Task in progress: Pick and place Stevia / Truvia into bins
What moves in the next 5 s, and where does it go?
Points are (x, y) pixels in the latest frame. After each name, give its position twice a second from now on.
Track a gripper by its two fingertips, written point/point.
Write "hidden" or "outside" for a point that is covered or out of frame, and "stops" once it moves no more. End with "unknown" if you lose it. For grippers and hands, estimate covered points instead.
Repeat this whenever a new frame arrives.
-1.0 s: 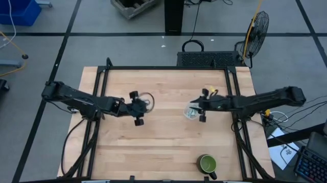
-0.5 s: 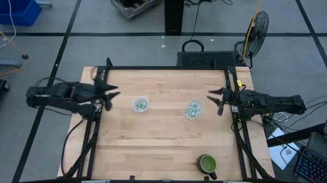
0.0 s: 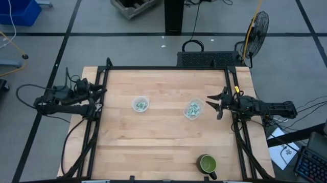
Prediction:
robot's left gripper: (106, 86)/(108, 90) (116, 90)/(117, 94) (126, 98)/(127, 102) (129, 105)/(128, 110) (131, 108)/(131, 113) stops

